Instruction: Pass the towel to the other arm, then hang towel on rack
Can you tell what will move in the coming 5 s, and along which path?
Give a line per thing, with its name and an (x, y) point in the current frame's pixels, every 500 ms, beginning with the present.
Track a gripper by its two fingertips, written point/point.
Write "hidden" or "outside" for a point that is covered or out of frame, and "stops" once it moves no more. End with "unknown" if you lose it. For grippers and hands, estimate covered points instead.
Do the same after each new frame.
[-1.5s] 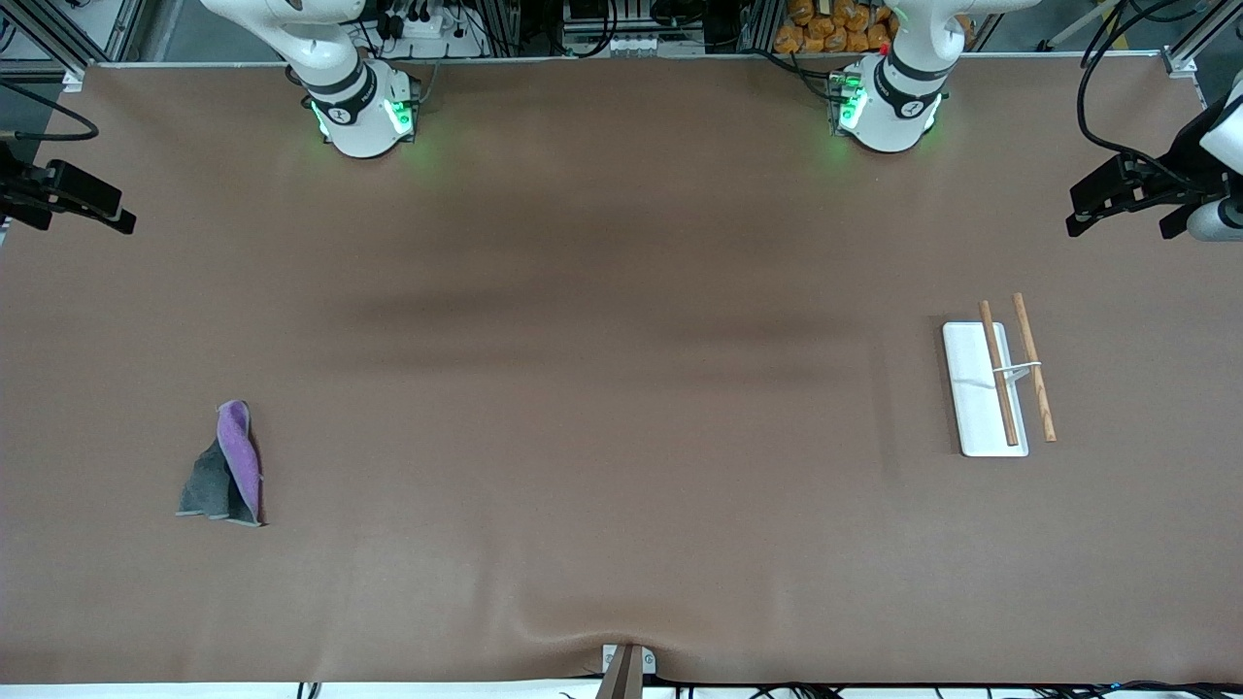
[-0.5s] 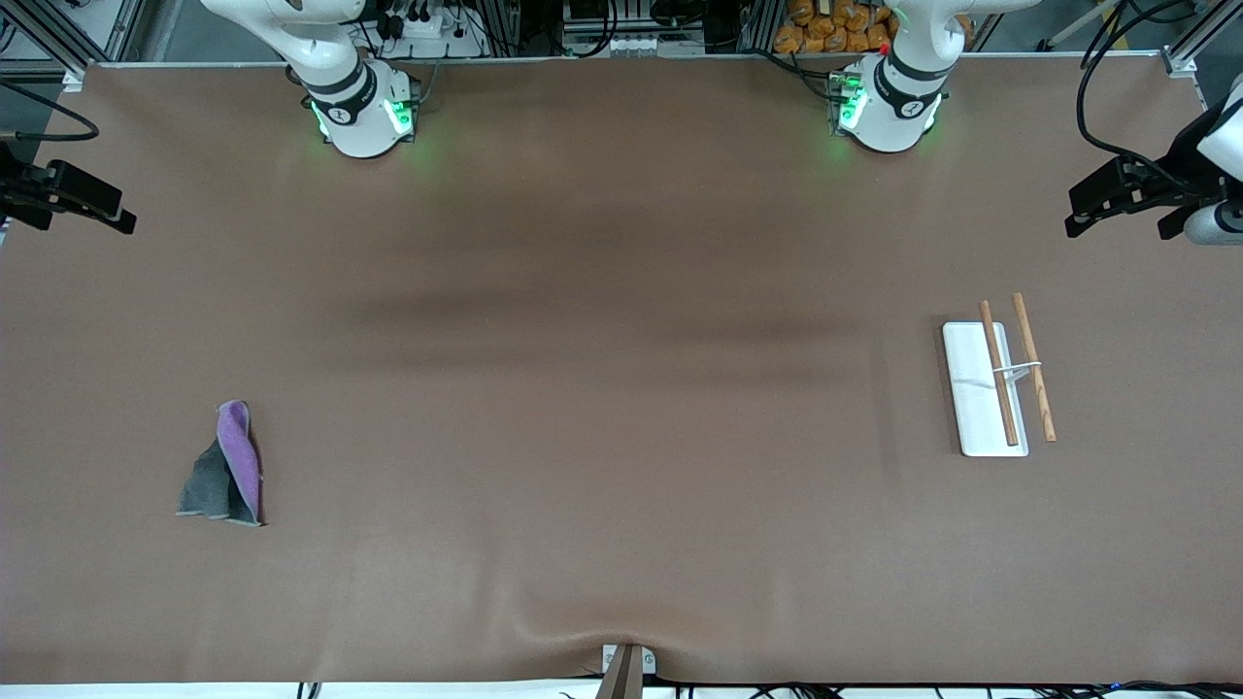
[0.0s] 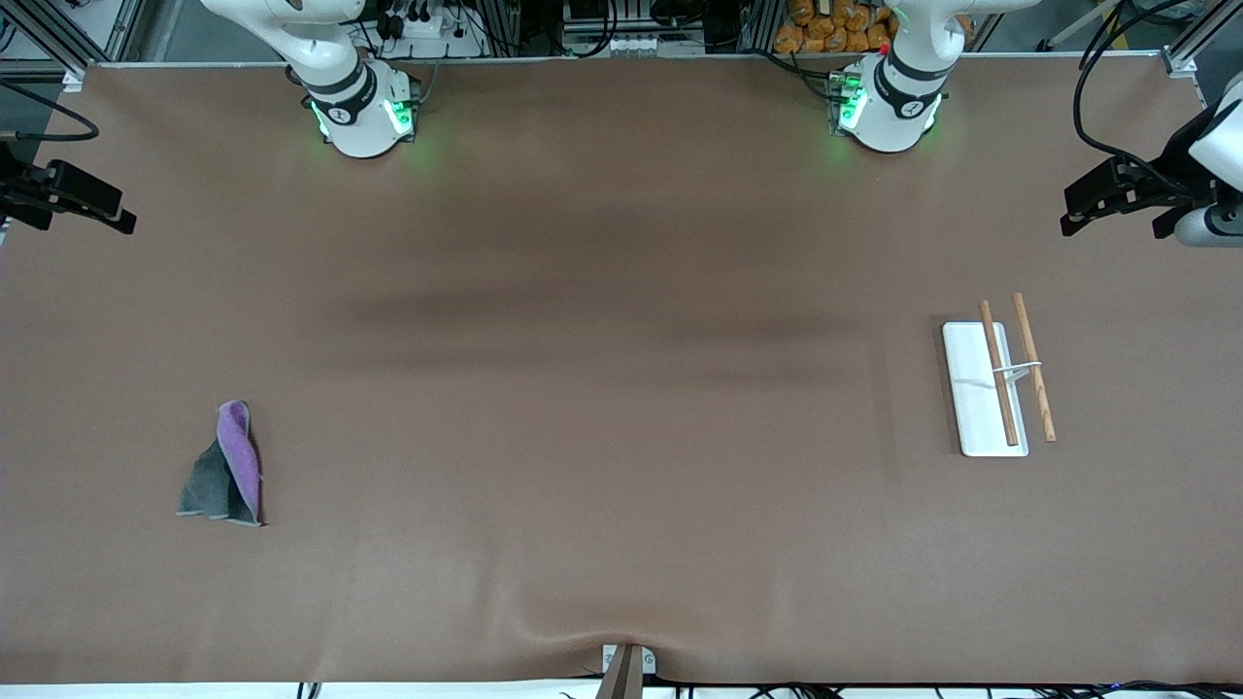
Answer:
grey and purple towel: (225, 472) (225, 472) (225, 472) (225, 472) (225, 472) (225, 472) (225, 472) (225, 472) (227, 473) (239, 485) (252, 497)
robot's left gripper: (1066, 230)/(1150, 232) (1061, 230)/(1144, 232) (1056, 233)/(1138, 235) (1055, 233)/(1136, 235) (1055, 226)/(1137, 228) (1071, 196)/(1156, 197) (1056, 226)/(1138, 226) (1014, 291)/(1087, 293) (1012, 296)/(1083, 298) (1009, 300)/(1080, 301) (1005, 303)/(1075, 304)
robot's right gripper: (53, 222)/(130, 226) (53, 222)/(131, 226) (54, 223)/(131, 226) (58, 224)/(135, 228) (65, 229)/(141, 233) (119, 317)/(183, 324) (134, 429)/(193, 429) (126, 492)/(186, 483) (184, 474)/(228, 469) (213, 470)/(219, 469) (228, 486)/(231, 486)

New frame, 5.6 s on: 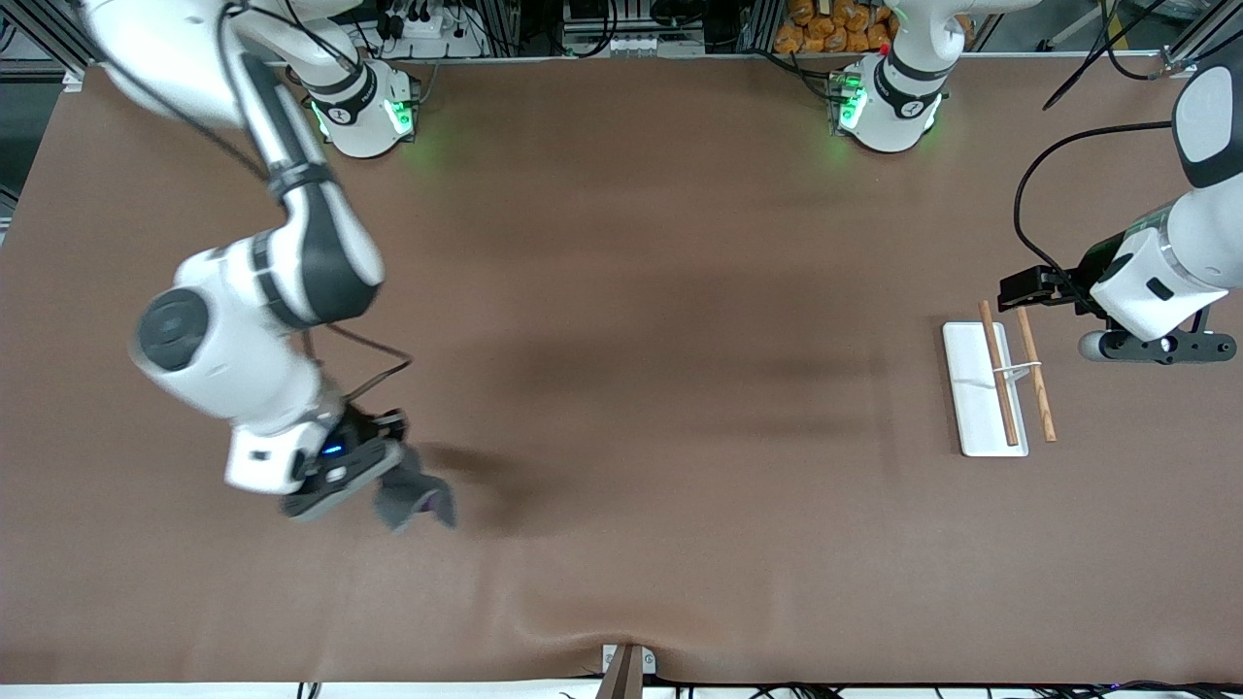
grey and purple towel: (412, 493) (577, 463) (679, 403) (732, 348) stops
robot's left gripper: (1002, 306)/(1073, 307) (999, 307)/(1069, 308) (949, 311)/(1015, 307) (869, 315)/(921, 285) (838, 352)/(875, 310) (804, 396)/(836, 351) (778, 391)/(806, 353) (762, 386)/(787, 352) (754, 377)/(774, 351) (753, 373)/(767, 354) (757, 367)/(761, 361)
robot's right gripper: (394, 472)/(396, 470) (553, 447)/(555, 445) (667, 394)/(668, 391) (723, 348)/(724, 345) stops

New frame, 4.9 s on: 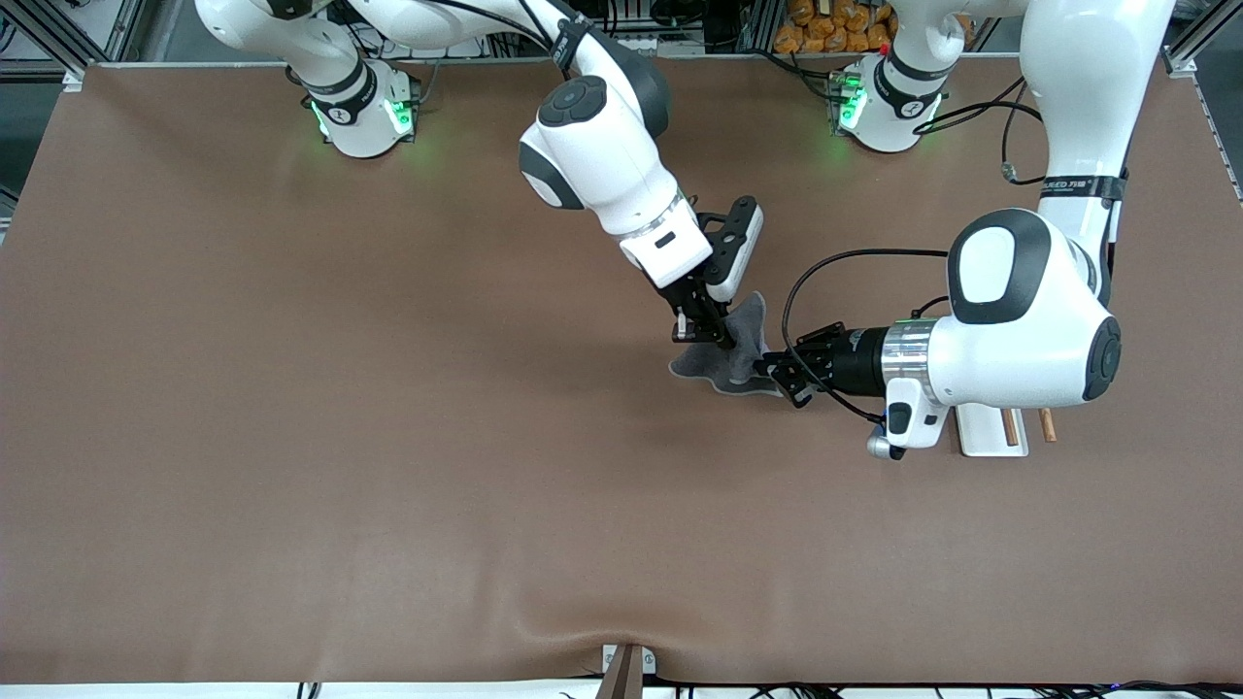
grey and purple towel: (728, 351) (732, 355) (754, 366) (808, 382) (889, 392) (934, 378) (950, 367) (979, 370) (1001, 368) (1015, 366) (1011, 366)
robot's left gripper: (756, 368)/(763, 359) (764, 369)/(765, 367) (786, 379)/(787, 378) (847, 376)/(848, 375) (907, 362)/(908, 361) (965, 356)/(966, 356) (1019, 354)/(1020, 354) (1033, 351)/(1035, 352) (1062, 351)/(1064, 352) (1107, 341)/(1108, 342) (1102, 353)/(1104, 354)
robot's right gripper: (730, 347)/(731, 344) (730, 347)/(731, 344) (729, 348)/(731, 344) (716, 368)/(735, 322) (598, 421)/(636, 364) (416, 445)/(470, 392) (247, 437)/(309, 397) (117, 350)/(185, 319) (99, 244)/(171, 236) (91, 220)/(163, 226) (50, 244)/(126, 253)

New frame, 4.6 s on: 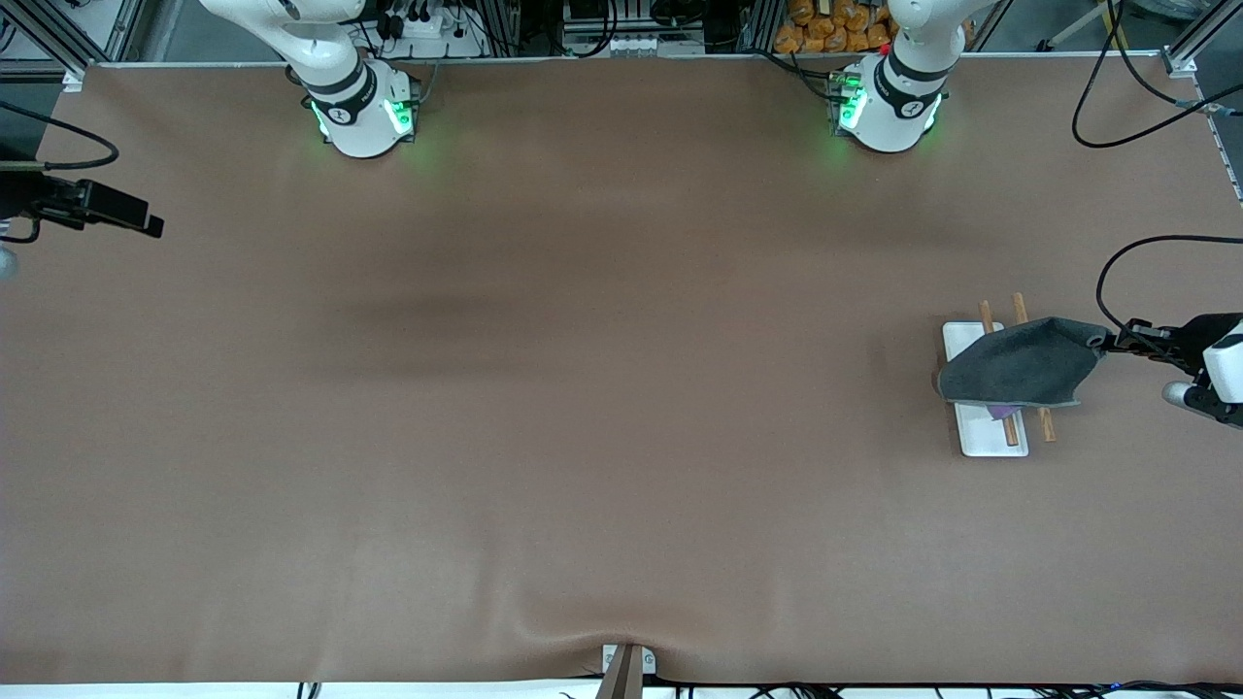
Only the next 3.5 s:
robot's left gripper: (1106, 344)/(1107, 344) (1101, 354)/(1104, 356) (1125, 345)/(1159, 359) (1183, 325)/outside (1116, 313)/(1185, 300) (1062, 290)/(1147, 284) (1044, 260)/(1127, 252) (1043, 247)/(1125, 239)
robot's right gripper: (87, 222)/(158, 229) (40, 244)/(119, 254) (39, 244)/(117, 253) (38, 244)/(117, 254) (37, 245)/(116, 254) (32, 245)/(112, 254) (27, 244)/(107, 255) (8, 241)/(86, 254)

